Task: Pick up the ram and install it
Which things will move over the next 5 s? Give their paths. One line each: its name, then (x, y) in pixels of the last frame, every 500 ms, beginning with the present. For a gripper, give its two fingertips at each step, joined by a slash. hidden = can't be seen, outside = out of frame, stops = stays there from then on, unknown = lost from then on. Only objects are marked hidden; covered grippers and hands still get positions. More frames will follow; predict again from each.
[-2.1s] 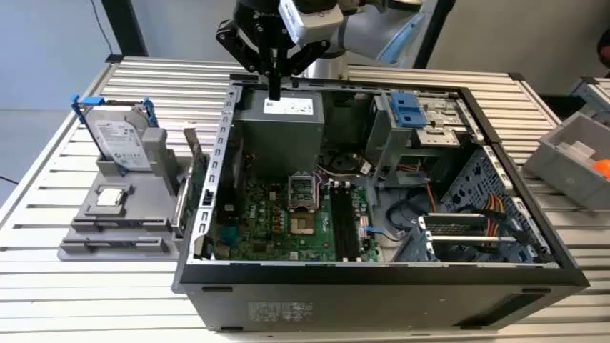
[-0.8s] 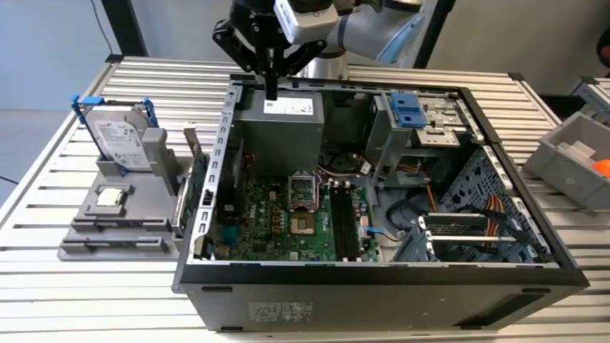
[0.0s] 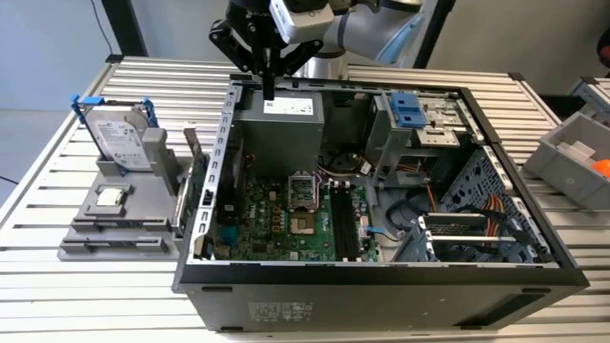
gripper: (270, 96)/(270, 96) (270, 96)/(270, 96) (268, 96)/(268, 96) (266, 96)/(266, 96) (265, 96)/(265, 96) (263, 96)/(263, 96) (259, 96)/(259, 96) (255, 96)/(255, 96) (251, 95)/(251, 95) (248, 95)/(248, 95) (245, 95)/(245, 95)

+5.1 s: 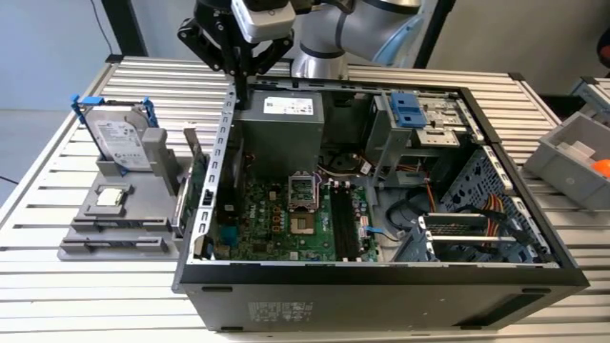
gripper: (245, 95)/(245, 95) (241, 95)/(241, 95) (235, 95)/(235, 95) (231, 95)/(231, 95) (227, 95)/(227, 95) (223, 95)/(223, 95) (220, 95)/(220, 95) (217, 95)/(217, 95) (215, 94)/(215, 94) stops

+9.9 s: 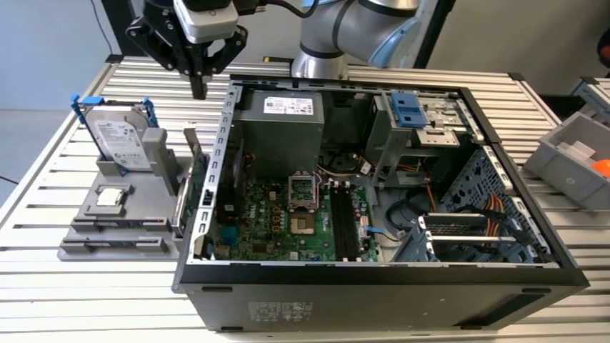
gripper: (202, 95)/(202, 95) (201, 95)/(201, 95) (200, 95)/(200, 95) (200, 95)/(200, 95) (195, 95)/(195, 95) (186, 95)/(186, 95) (179, 94)/(179, 94) (172, 94)/(172, 94) (166, 94)/(166, 94) (162, 94)/(162, 94) (160, 94)/(160, 94)

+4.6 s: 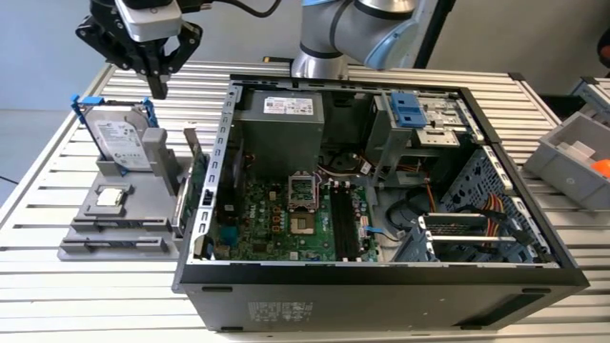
gripper: (162, 94)/(162, 94) (160, 94)/(160, 94) (158, 94)/(158, 94) (156, 94)/(156, 94) (152, 94)/(152, 94) (149, 94)/(149, 94) (147, 94)/(147, 94) (146, 94)/(146, 94) (144, 94)/(144, 94) stops

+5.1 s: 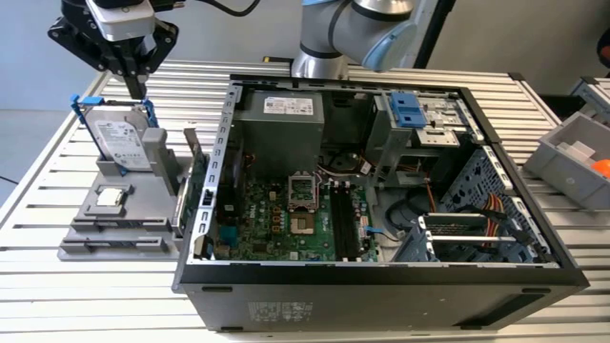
gripper: (140, 94)/(140, 94) (139, 94)/(139, 94) (135, 94)/(135, 94) (126, 94)/(126, 94) (115, 94)/(115, 94) (104, 94)/(104, 94) (99, 94)/(99, 94) (96, 94)/(96, 94) (96, 94)/(96, 94) (93, 98)/(93, 98) (90, 104)/(90, 104)

